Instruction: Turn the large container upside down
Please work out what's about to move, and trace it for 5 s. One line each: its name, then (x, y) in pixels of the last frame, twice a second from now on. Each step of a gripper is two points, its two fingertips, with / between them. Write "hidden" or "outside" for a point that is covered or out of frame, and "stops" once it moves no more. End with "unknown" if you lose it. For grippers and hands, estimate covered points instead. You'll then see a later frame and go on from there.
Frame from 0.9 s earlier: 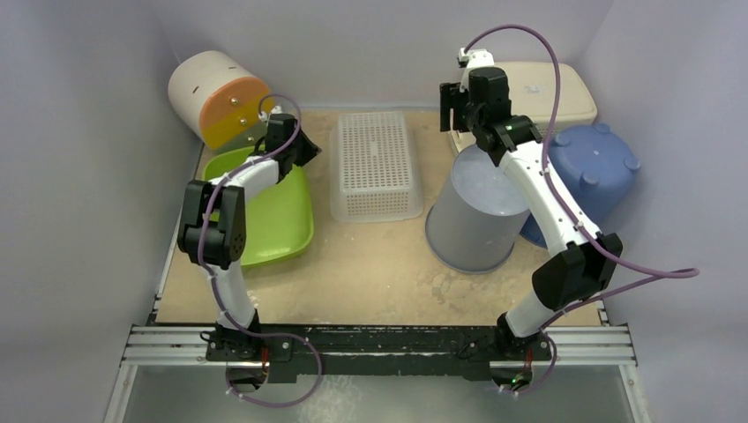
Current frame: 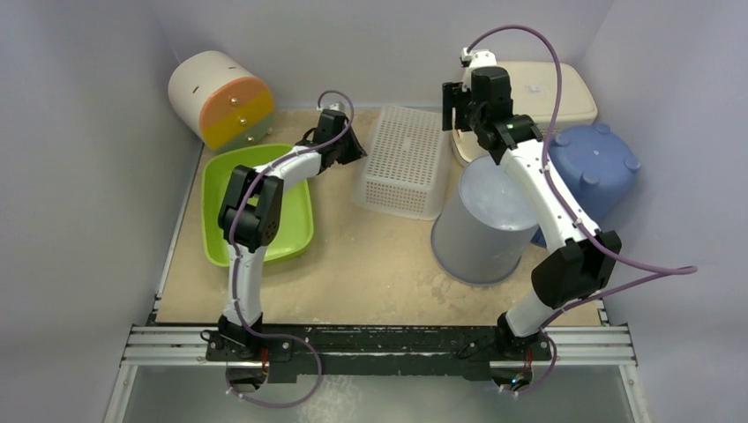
green plastic tub: (258, 204) (258, 204) (258, 204) (258, 204) (257, 204) (268, 189) (303, 152) (316, 170) (345, 154) (323, 162) (315, 168)
robot's left gripper: (363, 155)/(366, 154) (322, 134)/(341, 129) (288, 174)/(308, 170) (287, 186)/(307, 182) (297, 193)/(307, 191) (305, 190)/(307, 190) (323, 120)/(325, 118) (337, 137)/(339, 136) (343, 123)/(343, 122) (299, 143)/(300, 137) (287, 158)/(289, 154)
robot's right gripper: (447, 114)/(476, 111) (444, 118)/(472, 114) (439, 119)/(467, 115) (439, 122)/(466, 118) (438, 125)/(466, 120) stops

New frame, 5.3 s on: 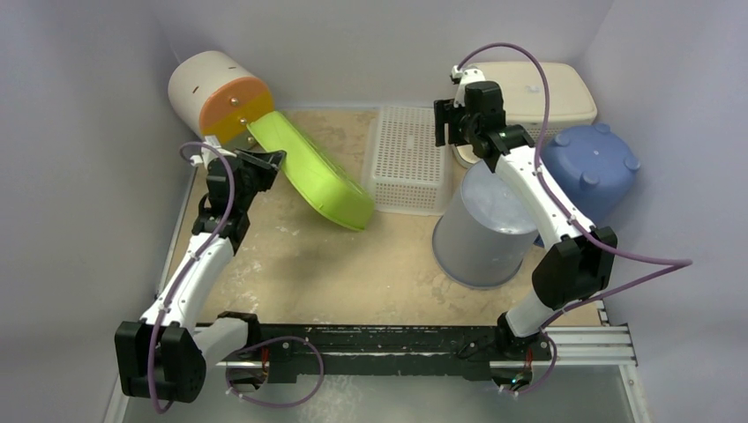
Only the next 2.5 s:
green plastic tub: (311, 171) (317, 188) (319, 194) stops
robot's left gripper: (282, 161)/(283, 159) (267, 175)/(270, 171) (260, 244)/(265, 240) (231, 192)/(251, 179) (234, 164)/(258, 152) (243, 162)/(269, 151)
robot's right gripper: (438, 132)/(465, 128) (436, 135)/(462, 130) (436, 135)/(462, 131) (429, 127)/(464, 121) (376, 126)/(409, 113) (355, 137)/(387, 122)

